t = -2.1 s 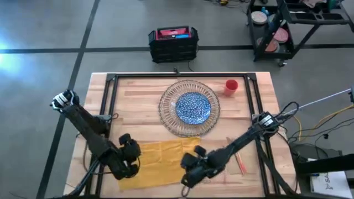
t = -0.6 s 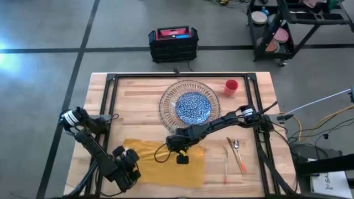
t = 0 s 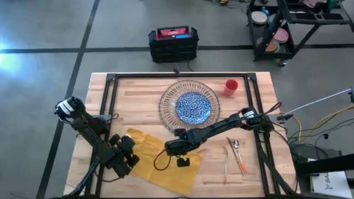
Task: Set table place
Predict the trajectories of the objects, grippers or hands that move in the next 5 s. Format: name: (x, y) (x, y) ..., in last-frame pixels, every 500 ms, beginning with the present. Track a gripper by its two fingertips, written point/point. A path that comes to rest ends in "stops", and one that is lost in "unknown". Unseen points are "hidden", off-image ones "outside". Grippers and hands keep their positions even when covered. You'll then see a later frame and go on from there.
left gripper: (131, 142)/(133, 144) (135, 148)/(138, 153) (128, 148)/(132, 152) (123, 146)/(126, 150) (124, 142)/(127, 145) (122, 144)/(125, 148) (118, 150)/(121, 155) (117, 148)/(121, 153) (119, 146)/(123, 151) (121, 144)/(123, 147) (125, 140)/(127, 143)
right gripper: (174, 148)/(174, 151) (174, 145)/(174, 149) (165, 134)/(166, 140) (165, 132)/(166, 138) (167, 139)/(167, 144) (162, 133)/(162, 138) (152, 117)/(152, 124) (148, 116)/(148, 123) (148, 121)/(148, 127) (151, 124)/(152, 127) (155, 124)/(156, 127)

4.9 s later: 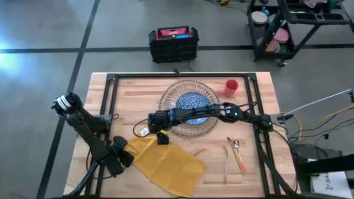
yellow cloth napkin: (165, 161) (169, 159) (169, 159) (168, 158) (167, 158) (167, 158) (168, 158) (168, 158) (155, 151) (158, 144) (161, 138)
left gripper: (124, 141)/(126, 143) (129, 138)/(132, 140) (130, 138)/(132, 140) (126, 136)/(130, 141) (121, 131)/(126, 138) (121, 132)/(127, 140) (125, 134)/(130, 142) (126, 134)/(129, 139) (121, 122)/(123, 125) (127, 129)/(129, 132) (133, 136)/(135, 138)
right gripper: (155, 125)/(156, 128) (155, 118)/(155, 121) (156, 118)/(156, 121) (156, 118)/(157, 121) (156, 118)/(157, 121) (156, 119)/(157, 121) (156, 119)/(157, 122) (156, 120)/(157, 123) (149, 109)/(150, 112) (156, 108)/(156, 111) (163, 107)/(163, 110)

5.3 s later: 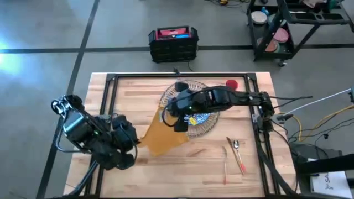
yellow cloth napkin: (162, 134) (162, 138) (162, 140) (163, 140) (163, 139) (164, 140) (164, 141) stops
left gripper: (136, 140)/(138, 142) (138, 143)/(141, 146) (140, 143)/(143, 145) (141, 138)/(144, 140) (142, 133)/(145, 135) (144, 135)/(146, 137) (146, 138)/(148, 140) (148, 142)/(150, 144) stops
right gripper: (166, 107)/(167, 109) (168, 116)/(168, 118) (168, 120)/(169, 123) (168, 118)/(168, 121) (167, 116)/(168, 119) (169, 119)/(169, 122) (170, 123)/(171, 126) (172, 127)/(173, 130) (174, 131)/(175, 134) stops

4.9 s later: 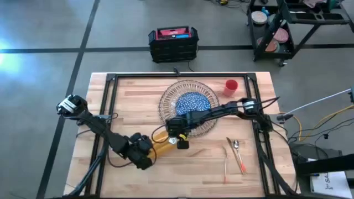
right gripper: (173, 129)/(174, 133) (173, 128)/(174, 132) (174, 127)/(174, 131) (172, 129)/(173, 133) (173, 128)/(174, 132) (173, 127)/(174, 131) (173, 127)/(174, 131) (174, 129)/(175, 133) (173, 131)/(173, 134) (168, 132)/(168, 136) (166, 132)/(167, 136)

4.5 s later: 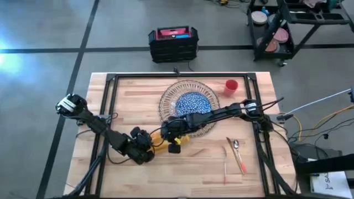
yellow cloth napkin: (165, 140) (166, 141) (167, 142) (168, 142) (168, 145) (170, 151) (170, 151) (166, 149) (159, 144) (153, 138) (148, 134)
left gripper: (148, 137)/(150, 139) (150, 137)/(152, 140) (151, 138)/(154, 140) (153, 139)/(155, 142) (155, 143)/(158, 146) (161, 149)/(164, 152) (173, 141)/(175, 145) (166, 133)/(168, 136) (158, 129)/(159, 133) (149, 124)/(151, 129) (141, 123)/(143, 128)
right gripper: (168, 132)/(168, 136) (166, 133)/(167, 136) (165, 133)/(166, 136) (165, 134)/(166, 137) (169, 139)/(170, 142) (175, 148)/(174, 153) (186, 157)/(183, 163) (194, 163)/(191, 169) (190, 160)/(186, 166) (185, 156)/(182, 162) (177, 149)/(174, 155)

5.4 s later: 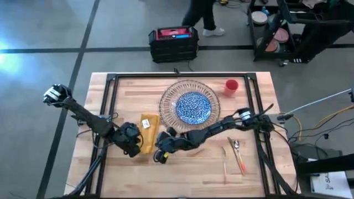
yellow cloth napkin: (148, 134) (149, 135) (149, 135) (149, 135) (149, 135) (149, 135) (149, 135) (149, 134) (150, 131) (149, 128) (148, 126)
left gripper: (136, 129)/(138, 135) (142, 134)/(144, 138) (142, 134)/(144, 137) (141, 133)/(143, 136) (141, 133)/(143, 136) (141, 135)/(144, 138) (142, 140)/(145, 145) (148, 134)/(150, 138) (150, 130)/(152, 133) (149, 127)/(151, 131) (148, 125)/(151, 129)
right gripper: (162, 137)/(160, 143) (155, 135)/(153, 140) (158, 141)/(156, 145) (153, 127)/(151, 132) (153, 120)/(152, 125) (156, 122)/(155, 127) (171, 144)/(169, 149) (173, 138)/(171, 144) (174, 140)/(173, 146) (179, 155)/(177, 160) (181, 158)/(179, 162)

